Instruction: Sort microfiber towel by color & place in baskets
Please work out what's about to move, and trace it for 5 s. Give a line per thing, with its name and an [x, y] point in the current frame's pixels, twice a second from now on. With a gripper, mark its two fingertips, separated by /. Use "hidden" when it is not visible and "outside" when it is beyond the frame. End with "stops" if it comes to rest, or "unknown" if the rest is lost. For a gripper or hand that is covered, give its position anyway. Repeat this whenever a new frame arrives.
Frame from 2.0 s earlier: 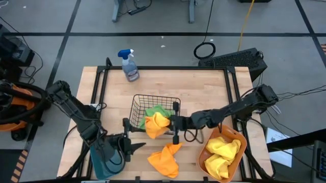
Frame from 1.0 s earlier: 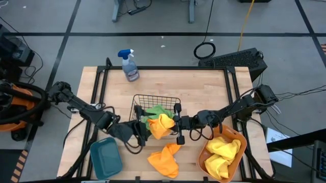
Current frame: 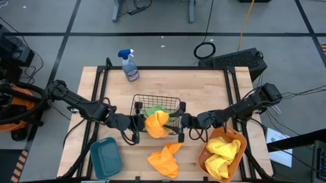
orange microfiber towel: [157, 125] [126, 133] [115, 144] [107, 154] [108, 158] stops
robot's left gripper: [155, 122]/[155, 123] [124, 131]/[124, 131] [102, 147]/[101, 148] [101, 153]/[101, 155] [101, 155]/[102, 160] [98, 158]/[100, 166] [107, 157]/[108, 164] [108, 156]/[108, 158] [107, 148]/[107, 156] [115, 147]/[115, 155] [124, 142]/[124, 150]
robot's right gripper: [163, 125]/[164, 117] [167, 134]/[167, 123] [167, 135]/[167, 124] [167, 135]/[167, 124] [167, 135]/[167, 124] [167, 135]/[167, 125] [167, 136]/[167, 126] [170, 144]/[168, 133] [178, 161]/[177, 151] [168, 164]/[167, 153] [165, 162]/[165, 154]

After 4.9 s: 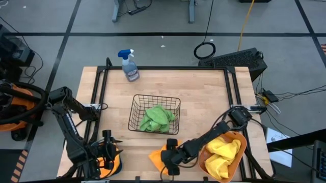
orange microfiber towel: [165, 159] [163, 159] [161, 150] [165, 145] [161, 144] [158, 143] [158, 143] [154, 146] [150, 149] [126, 147] [110, 154]
robot's left gripper: [122, 142]/[123, 150] [131, 151]/[130, 160] [137, 152]/[136, 161] [142, 155]/[142, 163] [144, 162]/[145, 173] [156, 144]/[157, 158] [160, 139]/[160, 152] [162, 143]/[161, 148] [158, 147]/[158, 149] [131, 145]/[131, 147] [105, 151]/[105, 153]
robot's right gripper: [165, 164]/[165, 154] [164, 159]/[164, 158] [160, 154]/[160, 154] [172, 145]/[172, 144] [163, 147]/[163, 147] [158, 144]/[158, 144] [159, 147]/[159, 147] [159, 147]/[159, 147] [163, 149]/[165, 138] [170, 152]/[173, 140] [169, 149]/[172, 139]

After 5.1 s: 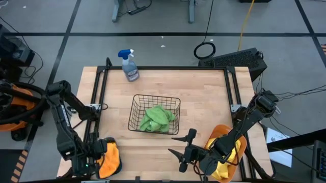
robot's left gripper: [104, 152]/[104, 154] [106, 150]/[106, 152] [102, 146]/[104, 158] [105, 148]/[105, 159] [106, 156]/[106, 156] [103, 154]/[103, 155] [104, 154]/[104, 156] [105, 159]/[105, 163] [105, 158]/[103, 167] [110, 155]/[110, 156] [109, 156]/[109, 159]

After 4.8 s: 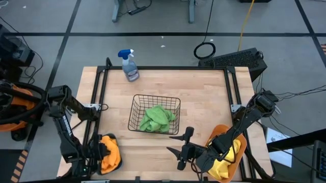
robot's left gripper: [110, 152]/[110, 154] [108, 156]/[108, 159] [129, 146]/[128, 146] [149, 136]/[149, 136] [140, 121]/[140, 121] [134, 119]/[134, 119] [131, 119]/[131, 119] [129, 118]/[129, 118] [126, 116]/[126, 116] stops
robot's right gripper: [167, 147]/[169, 137] [166, 148]/[169, 138] [164, 142]/[165, 137] [176, 127]/[176, 127] [189, 126]/[189, 126] [197, 123]/[197, 123] [197, 122]/[197, 122] [197, 119]/[197, 119] [199, 118]/[199, 118] [204, 118]/[204, 118] [206, 114]/[206, 114]

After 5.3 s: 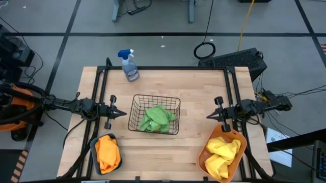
robot's right gripper: [207, 118]/[207, 118] [205, 114]/[205, 114] [205, 113]/[205, 113] [205, 114]/[205, 114] [205, 112]/[205, 112] [206, 115]/[206, 115] [203, 109]/[203, 109] stops

